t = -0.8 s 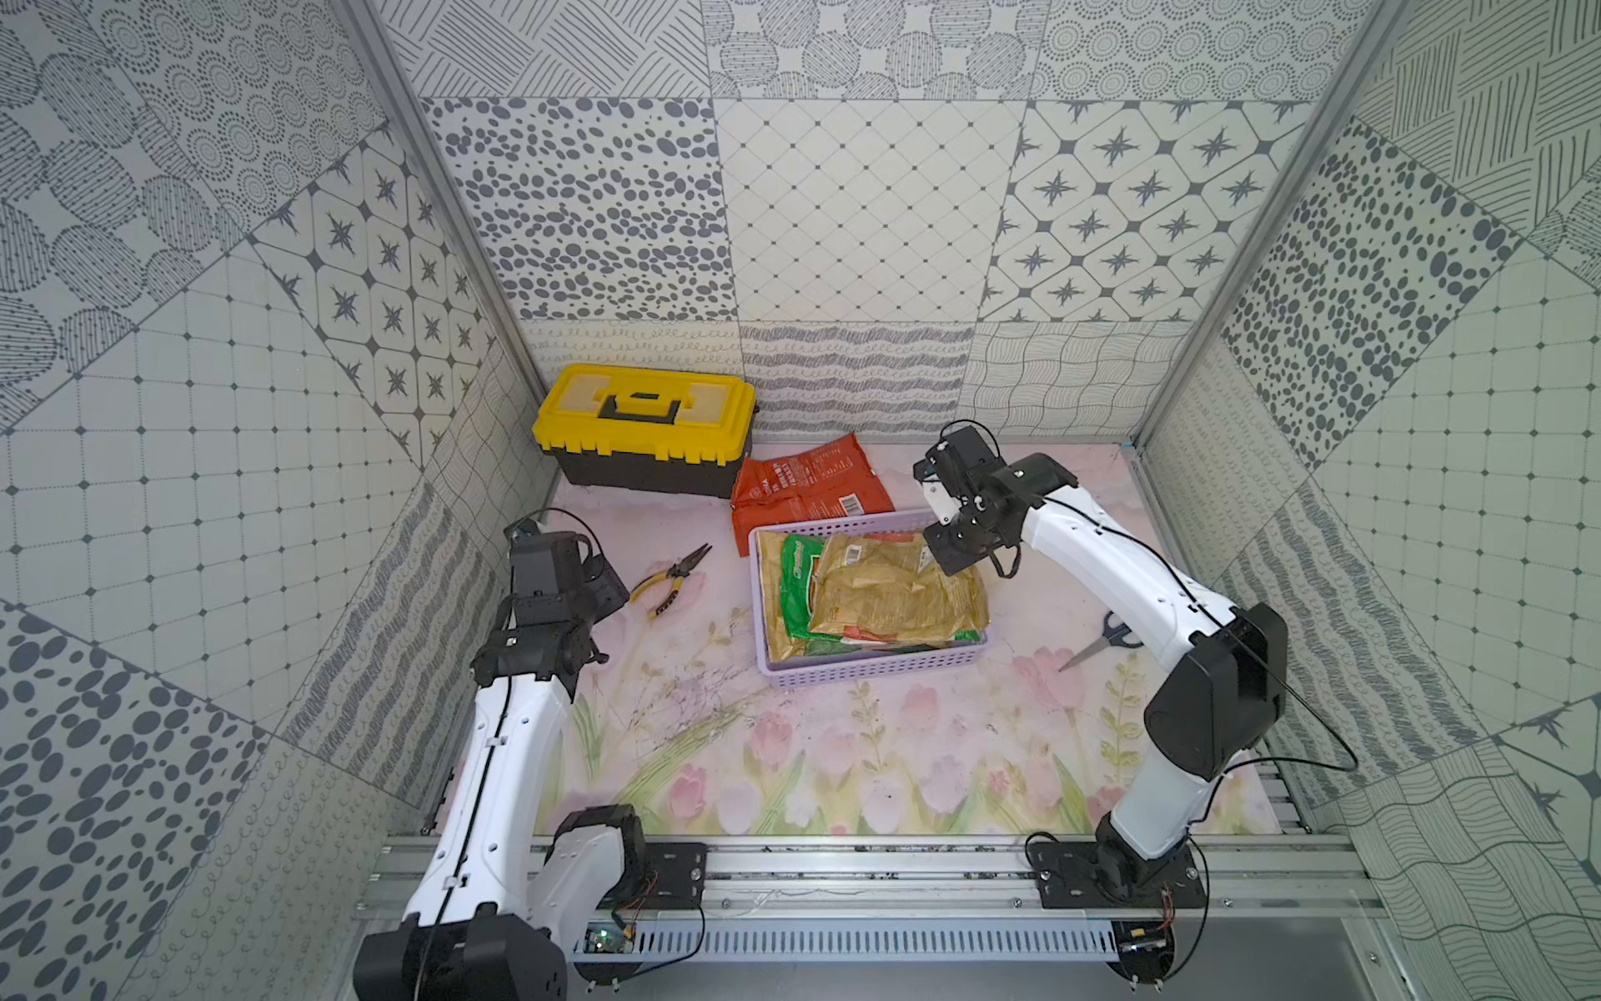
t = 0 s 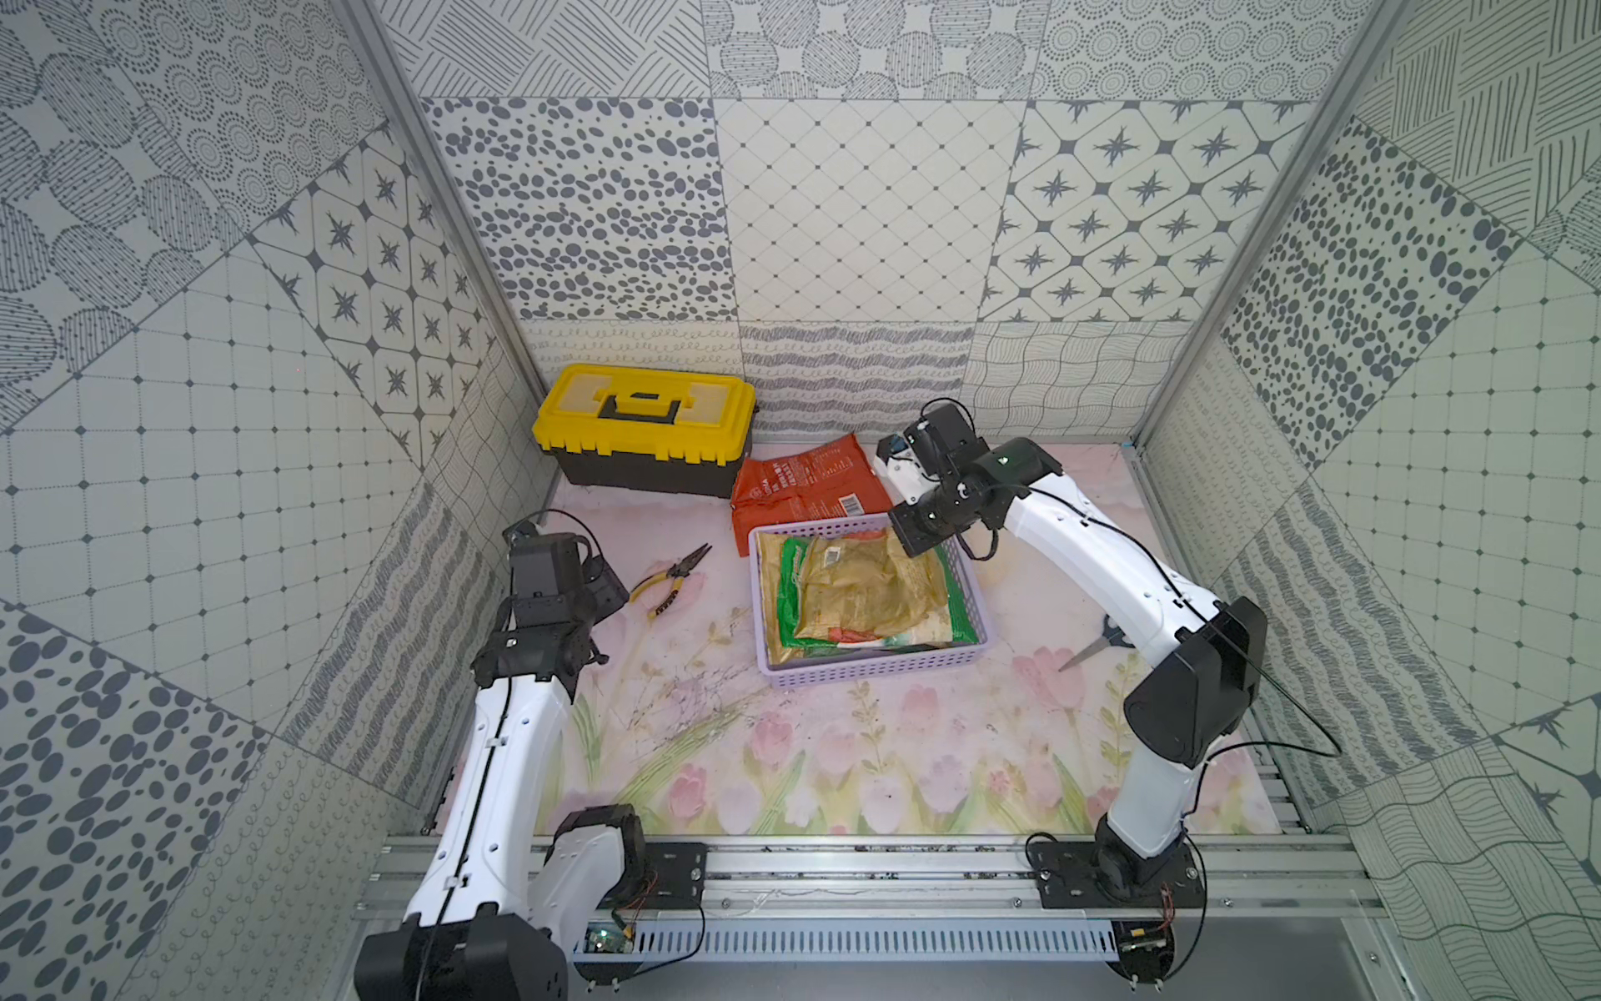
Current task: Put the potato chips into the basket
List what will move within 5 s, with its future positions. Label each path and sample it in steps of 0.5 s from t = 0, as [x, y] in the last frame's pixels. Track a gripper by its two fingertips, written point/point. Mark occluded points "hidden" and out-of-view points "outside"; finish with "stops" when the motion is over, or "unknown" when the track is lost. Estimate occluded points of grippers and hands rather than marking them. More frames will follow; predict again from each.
robot's left gripper: [560, 601]/[603, 574] [563, 601]/[606, 574] [563, 600]/[606, 573] [563, 600]/[606, 573] [564, 600]/[606, 573] [567, 599]/[611, 572] [654, 555]/[690, 533] [717, 526]/[744, 508] [732, 534]/[754, 518] [748, 526]/[749, 526] [769, 467]/[770, 467]
robot's right gripper: [897, 536]/[898, 535] [922, 550]/[926, 547] [814, 548]/[818, 544] [871, 578]/[929, 560] [845, 609]/[899, 600] [841, 594]/[896, 586] [852, 563]/[910, 558] [871, 556]/[930, 549] [879, 554]/[938, 548] [884, 561]/[943, 554] [891, 546]/[952, 543]

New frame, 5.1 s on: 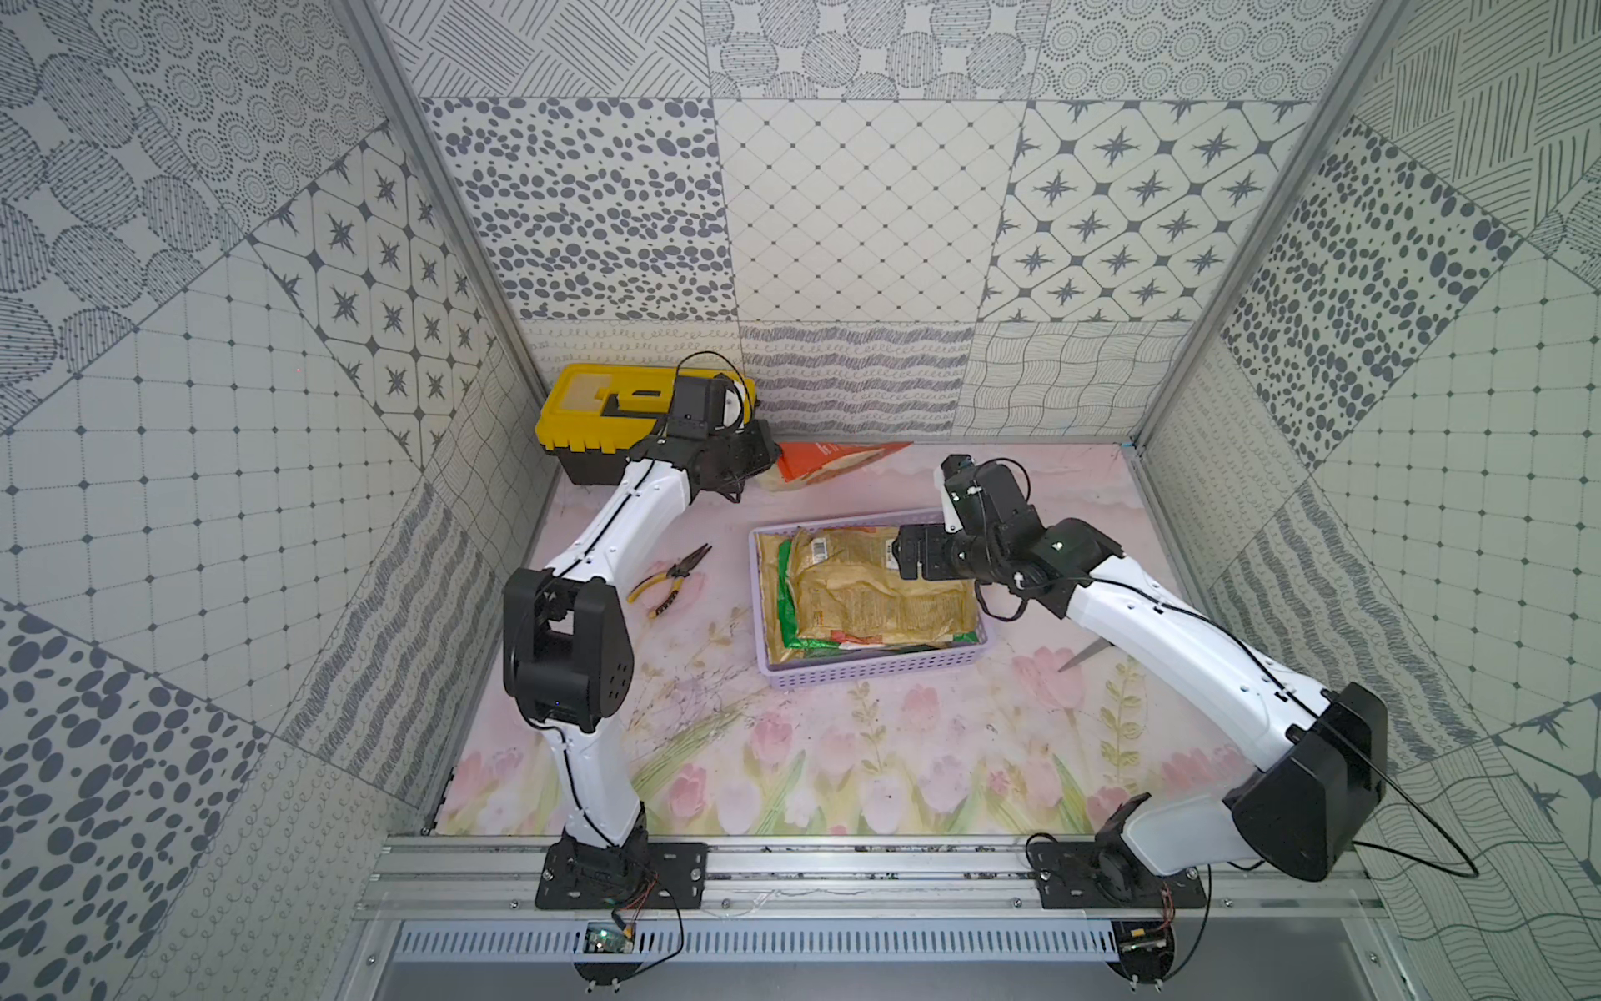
red chip bag: [828, 460] [806, 453] [856, 415] [881, 454] [911, 537] [892, 573] [870, 583] [858, 593] stops
robot's left gripper: [779, 450]/[780, 450] [824, 392]/[825, 391] [846, 358]/[848, 358] [897, 363]/[898, 363] [871, 505]/[872, 505] [828, 559]/[829, 560] [768, 606]/[770, 606] [774, 632]/[776, 632] [773, 624]/[800, 622] [709, 569]/[762, 565] [611, 622]/[666, 606]
robot's right gripper: [895, 547]/[955, 545] [913, 547]/[975, 547] [922, 543]/[984, 544] [997, 536]/[1065, 545] [1009, 537]/[1078, 549] [989, 533]/[1055, 545] [901, 556]/[960, 561] [845, 588]/[901, 590] [879, 586]/[933, 596] [987, 493]/[1043, 518] [1078, 593]/[1140, 620]

